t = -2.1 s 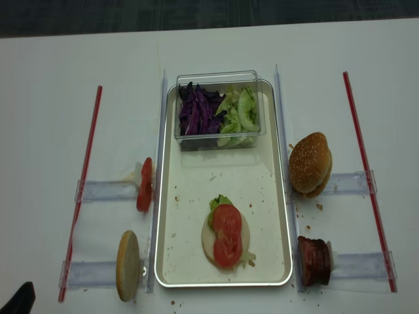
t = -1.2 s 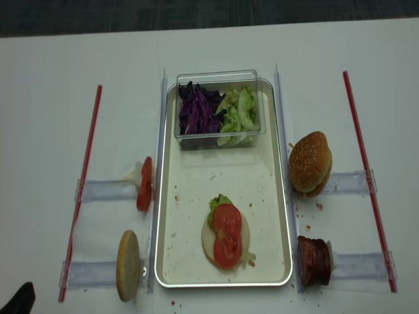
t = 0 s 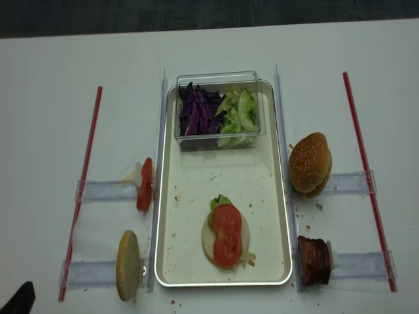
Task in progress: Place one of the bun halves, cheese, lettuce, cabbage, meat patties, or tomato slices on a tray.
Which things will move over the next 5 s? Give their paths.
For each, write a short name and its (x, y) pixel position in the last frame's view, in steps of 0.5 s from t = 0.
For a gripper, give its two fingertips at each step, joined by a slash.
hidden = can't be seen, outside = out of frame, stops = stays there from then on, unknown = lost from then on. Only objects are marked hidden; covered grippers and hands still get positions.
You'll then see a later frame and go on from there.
black robot gripper: (27, 313)/(30, 283) (27, 313)/(30, 284) (27, 313)/(30, 282) (22, 313)/(29, 279) (14, 305)/(31, 273) (21, 261)/(43, 244) (38, 189)/(60, 183) (37, 126)/(77, 123) (56, 77)/(92, 75) (74, 70)/(106, 68) (86, 72)/(116, 71)

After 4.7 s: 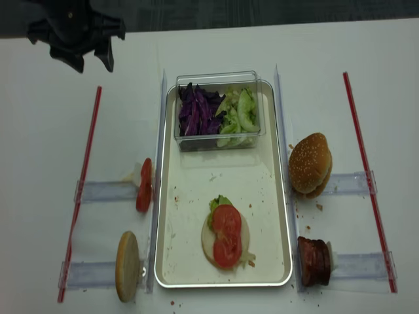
purple cabbage strip: (204, 111) (204, 111) (204, 111) (204, 111) (204, 111) (204, 111) (204, 111) (204, 111) (204, 113) (205, 114) (206, 92)
black robot gripper: (81, 72)/(111, 71) (91, 72)/(119, 70) (100, 71)/(126, 69) (117, 72)/(142, 70) (149, 79)/(173, 81) (171, 83)/(195, 87) (183, 94)/(208, 98) (189, 107)/(213, 111) (195, 114)/(210, 116) (201, 113)/(208, 114) (202, 86)/(208, 87)

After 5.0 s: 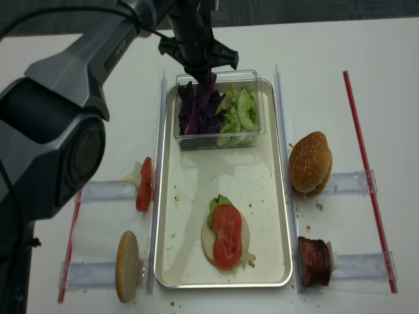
purple cabbage strip: (206, 92) (196, 95) (187, 115) (180, 162) (187, 196) (209, 214) (222, 227) (224, 236) (221, 232) stops
black robot gripper: (202, 86)/(208, 87) (193, 90)/(199, 91) (185, 111)/(191, 112) (179, 157)/(184, 159) (185, 191)/(190, 194) (205, 212)/(209, 217) (217, 225)/(220, 230) (220, 234)/(223, 239) (218, 230)/(221, 236) (215, 224)/(222, 239) (212, 203)/(226, 221)

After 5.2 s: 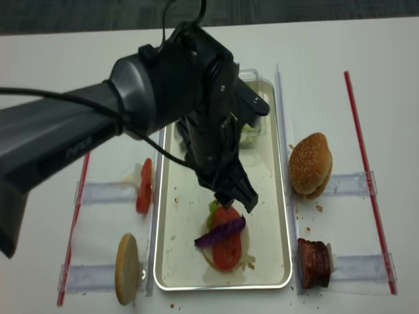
black robot gripper: (211, 190)/(227, 207) (192, 155)/(216, 172) (163, 134)/(189, 147) (132, 116)/(159, 123) (89, 104)/(117, 106) (57, 105)/(86, 104) (51, 125)/(80, 123) (42, 173)/(73, 170) (33, 234)/(66, 230) (35, 288)/(63, 275) (36, 310)/(61, 283)

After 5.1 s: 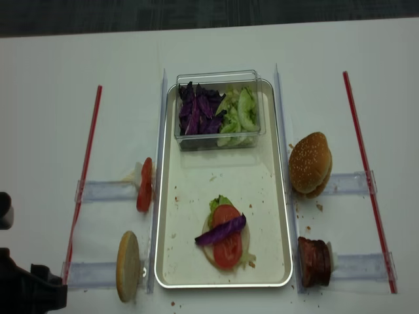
black robot gripper: (36, 313)/(60, 283) (41, 313)/(55, 276) (49, 313)/(49, 272) (43, 312)/(41, 274) (31, 313)/(33, 280) (27, 313)/(29, 282) (24, 313)/(26, 280) stops

